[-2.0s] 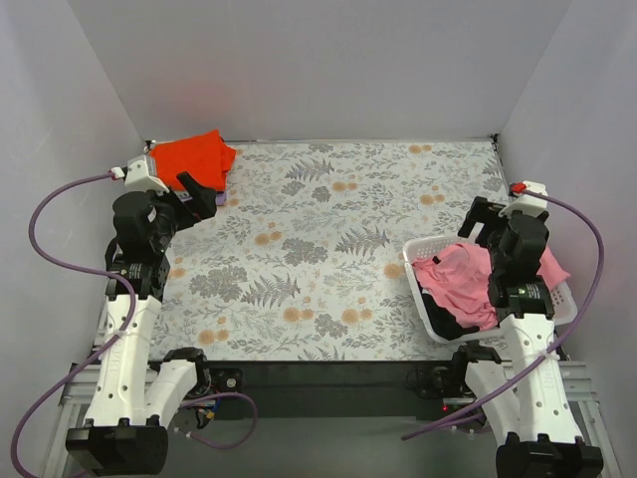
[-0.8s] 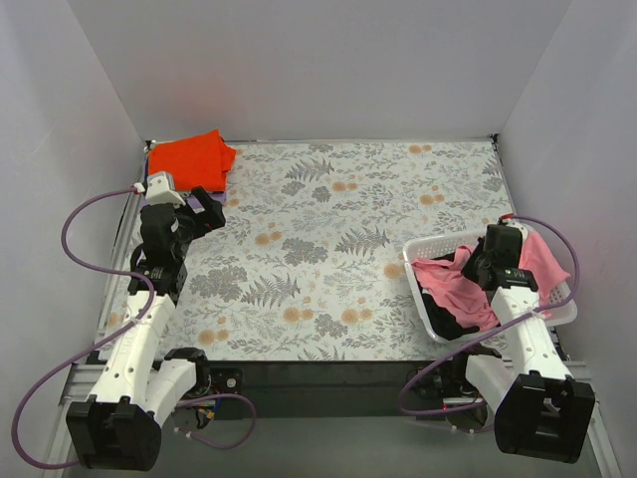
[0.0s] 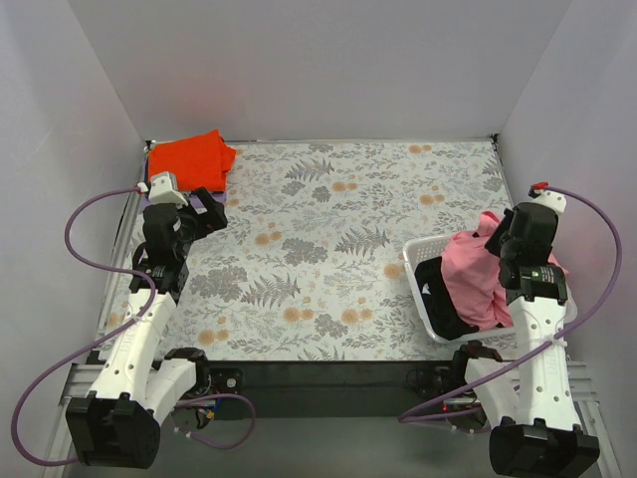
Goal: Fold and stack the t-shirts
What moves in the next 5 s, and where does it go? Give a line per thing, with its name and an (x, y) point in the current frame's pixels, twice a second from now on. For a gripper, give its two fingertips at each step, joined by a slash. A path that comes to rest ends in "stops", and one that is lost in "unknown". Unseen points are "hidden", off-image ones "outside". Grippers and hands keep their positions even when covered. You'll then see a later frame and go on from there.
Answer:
pink t-shirt: (495, 270) (494, 278) (494, 278) (494, 277) (499, 267) (487, 204) (429, 170) (331, 202) (307, 256) stops
robot's left gripper: (187, 216)/(222, 204) (189, 216)/(223, 204) (190, 216)/(224, 205) (190, 217)/(225, 205) (190, 217)/(225, 205) (192, 217)/(226, 206) (208, 218)/(240, 210) (209, 201)/(241, 194) (231, 241)/(259, 229) (252, 289)/(279, 277) (252, 305)/(276, 292)
robot's right gripper: (499, 234)/(500, 234) (467, 261)/(474, 264) (459, 261)/(472, 266) (466, 267)/(470, 268) (484, 240)/(484, 240) (530, 118)/(530, 118) (423, 49)/(423, 49) (313, 121)/(313, 121) (295, 209)/(321, 197) (341, 253)/(369, 245) (349, 262)/(376, 257)

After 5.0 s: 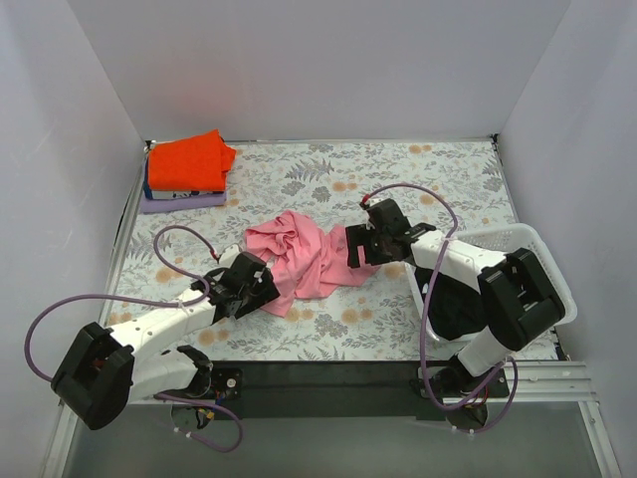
pink t-shirt: (308, 259) (308, 259) (308, 259) (308, 258) (306, 247) (294, 209) (293, 229) (308, 245) stops
robot's left gripper: (253, 305)/(276, 292) (258, 301)/(280, 288) (263, 300)/(276, 292) (268, 297)/(271, 295) (266, 267)/(268, 266) (211, 160)/(214, 158) (187, 152)/(191, 150) (231, 201)/(234, 200) (217, 204)/(220, 202) (216, 215)/(218, 214) (213, 213)/(215, 212)
robot's right gripper: (349, 263)/(376, 258) (358, 265)/(386, 263) (365, 261)/(393, 260) (361, 262)/(382, 261) (368, 266)/(368, 266) (398, 178)/(398, 178) (426, 175)/(426, 175) (370, 187)/(400, 183) (346, 278)/(367, 271) (340, 296)/(361, 290) (340, 292)/(352, 288)

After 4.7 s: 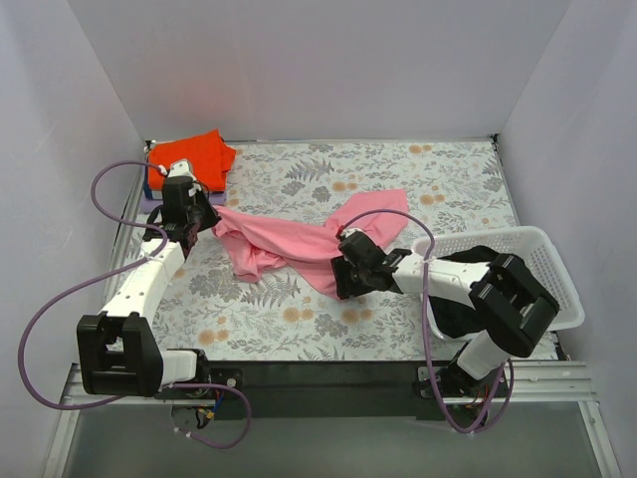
robot's left gripper: (213, 213)/(215, 212) (214, 214)/(216, 213) (214, 214)/(217, 213) (217, 215)/(220, 214) (218, 215)/(220, 214) (218, 216)/(221, 215) (220, 217)/(223, 216) stops
robot's right gripper: (338, 293)/(354, 288) (356, 287)/(356, 287) (333, 260)/(341, 257) (344, 290)/(353, 286) (340, 300)/(355, 294) (351, 290)/(360, 288) (350, 256)/(350, 256) (308, 239)/(316, 235) (323, 236)/(333, 233) (315, 242)/(324, 239) (303, 241)/(312, 238)

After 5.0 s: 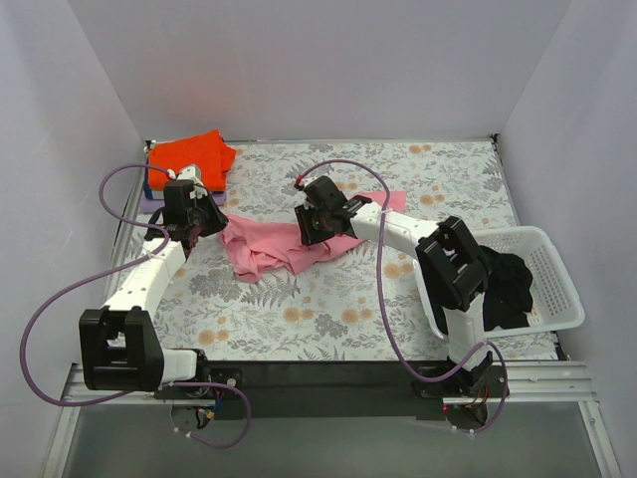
pink t-shirt: (303, 237) (303, 237) (303, 237) (300, 238) (297, 214) (301, 213) (302, 253) (298, 237) (296, 194) (302, 228) (310, 249)
robot's left gripper: (224, 220)/(227, 219) (224, 220)/(227, 219) (224, 220)/(227, 219) (221, 220)/(224, 219) (204, 169)/(207, 168) (125, 149)/(130, 149) (142, 139)/(146, 140) (226, 159)/(229, 159) (191, 140)/(195, 141) (142, 134)/(148, 135) (247, 138)/(251, 138)
robot's right gripper: (303, 241)/(312, 238) (307, 247)/(316, 243) (311, 245)/(311, 245) (330, 219)/(330, 219) (401, 173)/(401, 173) (502, 161)/(502, 161) (492, 166)/(492, 166) (423, 168)/(423, 168) (455, 156)/(455, 156) (492, 160)/(492, 160) (431, 172)/(431, 172)

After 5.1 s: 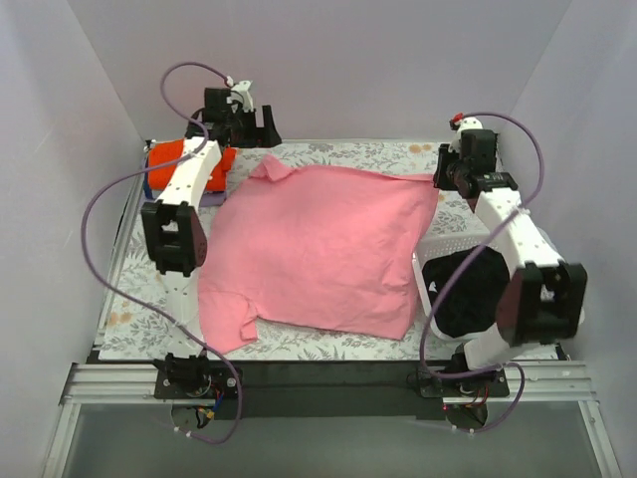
pink t-shirt: (314, 251) (314, 243) (315, 242) (315, 242) (315, 237) (313, 230) stops
robot's left gripper: (255, 141)/(281, 141) (244, 139)/(275, 137) (246, 221)/(275, 213) (242, 234)/(271, 224) (240, 222)/(269, 213) (243, 209)/(271, 202) (192, 211)/(225, 193) (171, 281)/(189, 251) (188, 288)/(202, 262) (198, 284)/(211, 259) (208, 256)/(221, 236)
robot's right gripper: (435, 177)/(442, 177) (414, 163)/(444, 162) (351, 220)/(378, 212) (345, 240)/(371, 233) (343, 245)/(370, 239) (337, 235)/(364, 230) (325, 216)/(353, 209) (261, 265)/(285, 248) (278, 266)/(303, 250) (309, 249)/(336, 237) (324, 250)/(352, 240)

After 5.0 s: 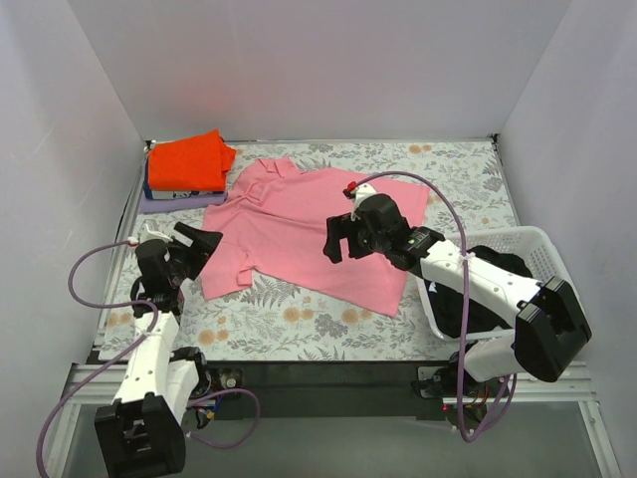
robot's left gripper: (207, 254)/(220, 234) (193, 292)/(206, 268) (196, 298)/(207, 279) (200, 297)/(209, 282) (207, 292)/(210, 289) (210, 269)/(211, 267) (210, 263)/(212, 261) (210, 261)/(212, 259) (212, 260)/(214, 259) (216, 258)/(218, 256) (217, 254)/(219, 253)
robot's right gripper: (325, 250)/(353, 240) (332, 248)/(361, 240) (347, 243)/(375, 236) (358, 236)/(387, 231) (363, 237)/(391, 232) (357, 264)/(384, 257) (360, 307)/(388, 300) (368, 309)/(396, 306) (375, 311)/(401, 310) (385, 310)/(401, 310) (391, 312)/(391, 312)

